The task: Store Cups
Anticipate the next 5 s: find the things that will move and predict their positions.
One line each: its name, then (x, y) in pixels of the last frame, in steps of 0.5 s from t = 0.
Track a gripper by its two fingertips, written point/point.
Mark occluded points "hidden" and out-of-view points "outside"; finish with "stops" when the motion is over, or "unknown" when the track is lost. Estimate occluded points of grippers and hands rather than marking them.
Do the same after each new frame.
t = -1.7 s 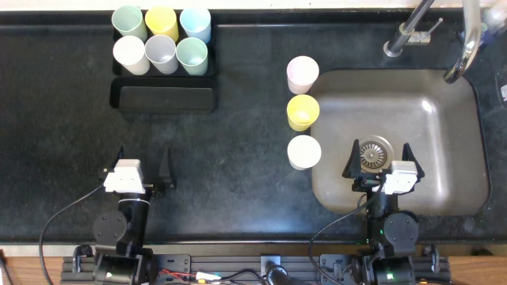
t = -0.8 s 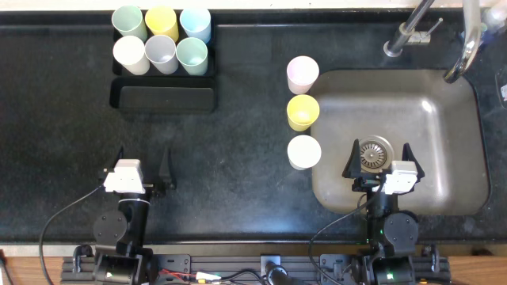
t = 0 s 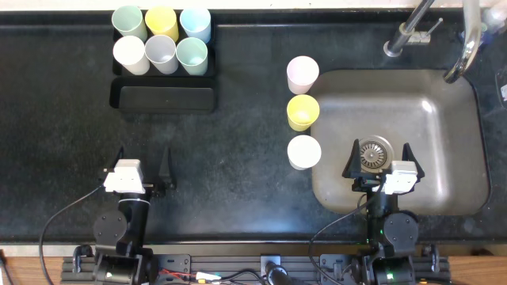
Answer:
pink cup: (303, 74) (303, 74) (303, 74) (303, 74) (303, 74) (303, 74) (297, 73) (274, 56) (175, 54) (113, 69) (117, 76)
robot's left gripper: (123, 147)/(165, 148) (123, 147)/(165, 148) (129, 146)/(169, 147) (191, 18)/(233, 11) (270, 65)/(308, 59) (266, 72)/(303, 65) (276, 73)/(289, 70) (271, 70)/(272, 70) (104, 51)/(104, 50) (99, 95)/(99, 94) (105, 87)/(105, 86)

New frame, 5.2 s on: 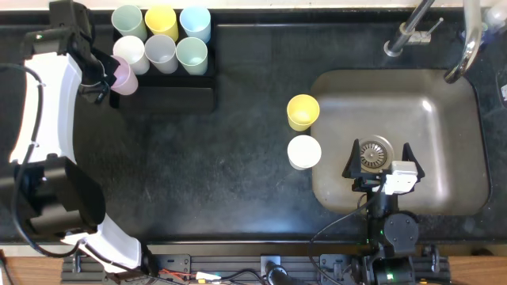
pink cup: (120, 75) (125, 82) (126, 85) (125, 86) (125, 86) (125, 86) (125, 86) (125, 86) (125, 86) hidden hidden
yellow cup: (303, 112) (303, 112) (303, 112) (303, 112) (303, 112) (303, 112) (303, 112) (303, 112) (295, 109) (209, 86) (167, 84)
robot's left gripper: (107, 88)/(107, 87) (111, 92)/(112, 92) (115, 96)/(115, 96) (108, 111)/(128, 80) (226, 89)/(264, 73) (257, 113)/(294, 95) (268, 126)/(303, 109) (267, 126)/(296, 111) (280, 116)/(280, 115) (192, 92)/(193, 92) (151, 98)/(151, 98)

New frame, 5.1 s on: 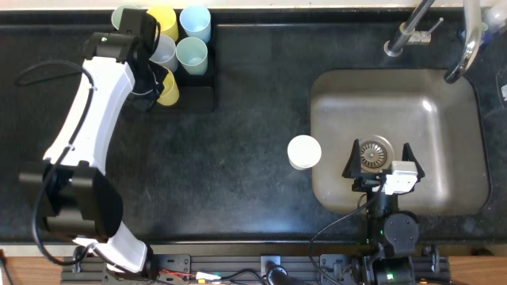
robot's left gripper: (151, 98)/(151, 97) (147, 94)/(147, 94) (148, 103)/(154, 91) (145, 113)/(163, 80) (103, 97)/(149, 81) (107, 137)/(151, 134) (118, 147)/(160, 147) stops
robot's right gripper: (360, 142)/(406, 146) (360, 142)/(406, 146) (360, 142)/(406, 146) (360, 142)/(406, 146) (360, 142)/(406, 146) (360, 142)/(406, 146) (360, 142)/(406, 146) (360, 142)/(406, 145) (360, 142)/(406, 146) (360, 142)/(406, 146) (354, 132)/(406, 126)

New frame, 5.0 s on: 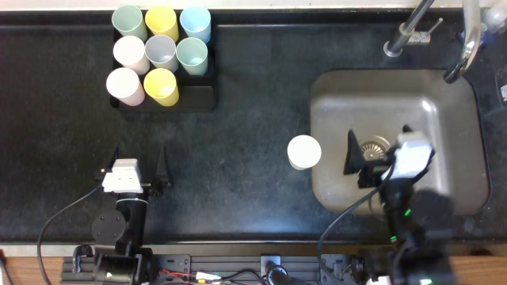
white cup: (304, 152) (304, 152) (304, 152) (303, 151) (297, 136) (264, 76) (202, 53) (196, 72) (195, 82) (197, 86) (200, 89)
robot's right gripper: (354, 132)/(406, 126) (319, 130)/(360, 117) (312, 151)/(346, 129) (312, 149)/(340, 129) (316, 143)/(316, 143) (279, 53)/(279, 53) (220, 52)/(220, 52) (209, 66)/(209, 66) (211, 75)/(211, 75) (212, 78)/(212, 78) (214, 81)/(214, 81)

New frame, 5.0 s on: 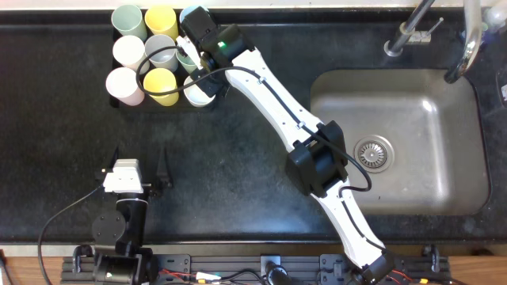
robot's right gripper: (214, 81)/(214, 81) (201, 92)/(226, 65) (217, 74)/(249, 50) (394, 45)/(456, 51) (379, 104)/(431, 112) (365, 140)/(409, 148) (369, 141)/(414, 149) stops

